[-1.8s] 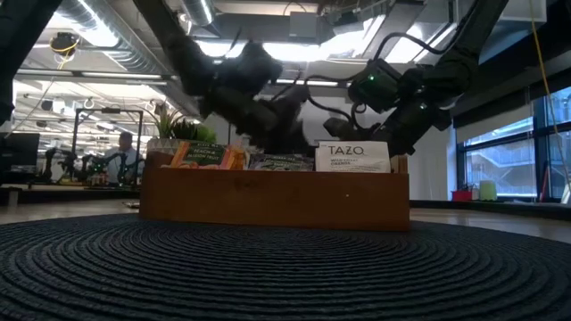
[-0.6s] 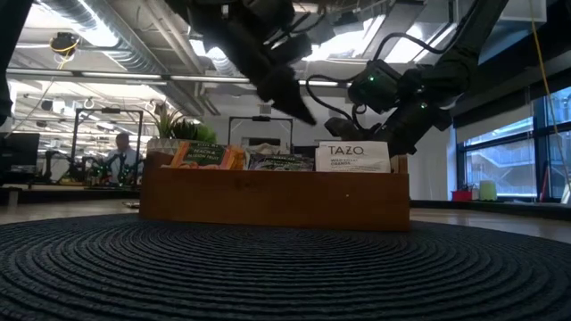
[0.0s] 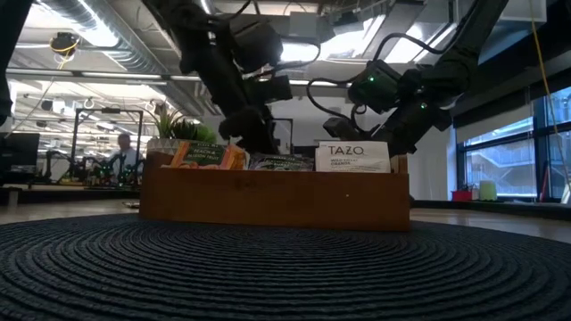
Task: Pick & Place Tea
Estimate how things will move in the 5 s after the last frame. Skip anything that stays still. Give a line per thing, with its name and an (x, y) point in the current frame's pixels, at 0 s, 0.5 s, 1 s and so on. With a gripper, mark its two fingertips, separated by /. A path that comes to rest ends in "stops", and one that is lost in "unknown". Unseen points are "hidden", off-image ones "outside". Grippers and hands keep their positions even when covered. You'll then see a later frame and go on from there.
orange tea packet: hidden hidden hidden hidden hidden hidden (320, 123) (326, 39) (317, 23) (307, 11) (300, 12)
robot's left gripper: (282, 168)/(280, 170) (281, 205)/(279, 209) (284, 210)/(286, 212) (297, 215)/(303, 214) (294, 219)/(300, 219) (293, 200)/(299, 198) (291, 99)/(296, 92) (300, 52)/(304, 38) (307, 18)/outside (306, 15)/outside (308, 8)/(308, 1)
robot's right gripper: (320, 196)/(334, 210) (318, 194)/(332, 209) (318, 195)/(332, 210) (319, 201)/(334, 215) (324, 199)/(333, 208) (324, 197)/(325, 199) (325, 124)/(325, 125) (337, 30)/(337, 30) (338, 19)/(338, 20) (321, 6)/(320, 7) (313, 3)/(313, 4)

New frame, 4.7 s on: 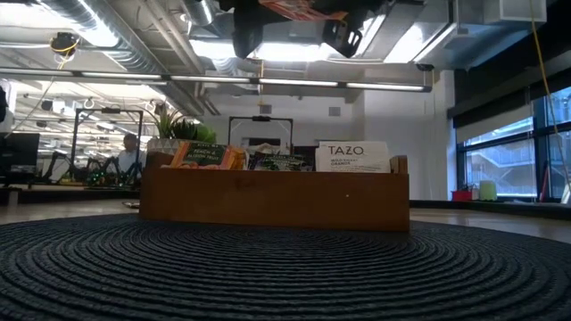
orange tea packet: (302, 8) (299, 15) (252, 12) (223, 65) (211, 122) (215, 142) (215, 152) (208, 159) stops
robot's left gripper: (307, 13)/outside (307, 1)/(307, 0) outside (219, 55)/(219, 55) (216, 101)/(216, 100) (217, 128)/(217, 127) (228, 126)/(229, 123) (227, 127)/(231, 119) (244, 62)/(238, 48) (235, 99)/(230, 92) (222, 142)/(217, 136)
robot's right gripper: (314, 2)/(314, 4) (312, 1)/(312, 4) outside (330, 3)/(333, 14) (306, 43)/(311, 52) (300, 37)/(305, 47) (302, 40)/(307, 50) stops

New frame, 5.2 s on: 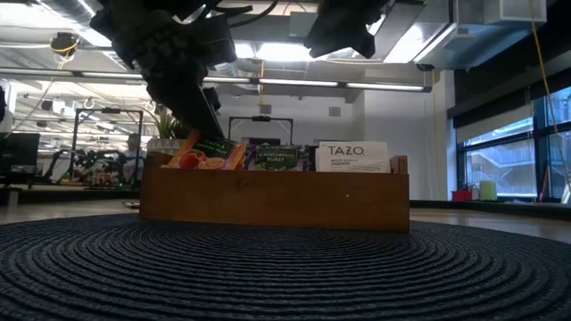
orange tea packet: (204, 161) (204, 161) (213, 142) (212, 147) (207, 160) (205, 162) (206, 167) (204, 169) (201, 168) stops
robot's left gripper: (222, 143)/(217, 136) (221, 142)/(218, 138) (226, 119)/(226, 119) (221, 119)/(221, 119) (215, 135)/(215, 135) (213, 136)/(213, 136) (211, 145)/(211, 145) (213, 148)/(212, 147) (219, 129)/(216, 123) (191, 117)/(191, 111) (144, 187)/(150, 187)
robot's right gripper: (305, 42)/(309, 51) (305, 42)/(309, 51) (313, 50)/(317, 59) (313, 48)/(317, 57) (312, 47)/(317, 57) (312, 47)/(316, 56) (312, 47)/(316, 57) (312, 47)/(316, 57) (312, 48)/(316, 57) (313, 48)/(316, 57) (312, 57)/(316, 62)

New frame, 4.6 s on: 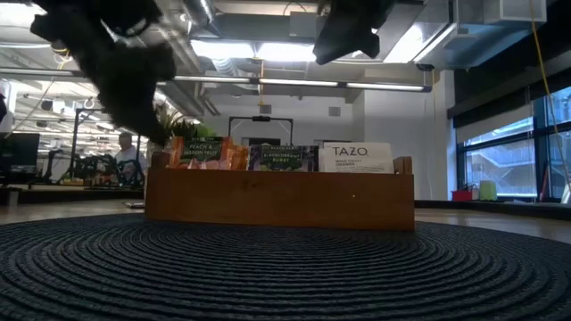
robot's left gripper: (172, 139)/(173, 135) (144, 196)/(150, 196) (195, 207)/(200, 205) (245, 212)/(250, 209) (298, 219)/(303, 216) (308, 212)/(313, 208) (308, 211)/(314, 208) (312, 209)/(317, 207) (317, 207)/(322, 204) (320, 216)/(324, 213) (306, 169)/(309, 166)
robot's right gripper: (313, 50)/(316, 58) (310, 57)/(314, 62) (321, 95)/(326, 101) (314, 127)/(320, 134) (333, 155)/(341, 161) (338, 195)/(363, 205) (319, 200)/(348, 219) (319, 198)/(345, 219) (319, 196)/(340, 216) (318, 204)/(332, 217) (321, 211)/(333, 222)

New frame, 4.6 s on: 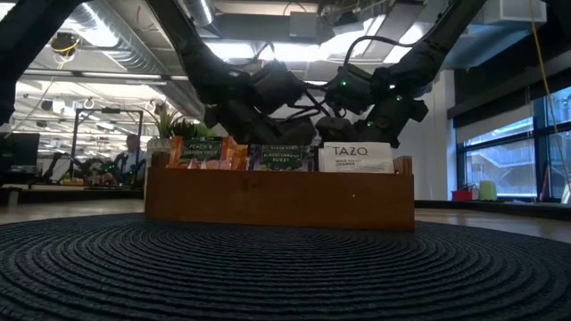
dark purple tea packet: hidden hidden hidden hidden hidden (299, 51) (284, 57) (280, 88) (290, 122) (290, 133) (291, 144)
robot's left gripper: (317, 211)/(322, 208) (290, 181)/(293, 178) (283, 213)/(286, 212) (287, 213)/(290, 212) (289, 181)/(292, 178) (263, 60)/(262, 52) (192, 24)/(187, 14) (165, 32)/(160, 22) (160, 31)/(155, 22) stops
robot's right gripper: (320, 209)/(332, 221) (321, 211)/(333, 222) (320, 211)/(332, 222) (317, 210)/(327, 220) (322, 191)/(322, 192) (333, 76)/(333, 76) (295, 47)/(295, 47) (303, 69)/(303, 69) (306, 105)/(306, 105) (324, 132)/(324, 132) (313, 132)/(313, 133)

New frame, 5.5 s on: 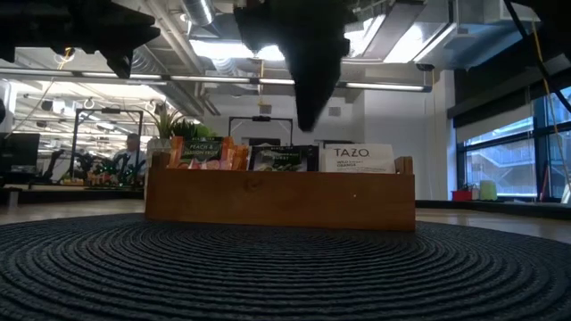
robot's left gripper: (160, 30)/(155, 21) (160, 30)/(155, 21) (160, 30)/(155, 21) (160, 30)/(155, 21) (157, 61)/(153, 52) (160, 65)/(156, 56) (161, 75)/(158, 66) stops
robot's right gripper: (303, 127)/(306, 130) (237, 91)/(244, 97) (270, 158)/(276, 159) (238, 75)/(245, 84) outside outside (467, 19)/(458, 34) (479, 36)/(469, 49) (462, 62)/(455, 71) (458, 68)/(451, 72) (458, 67)/(451, 72)

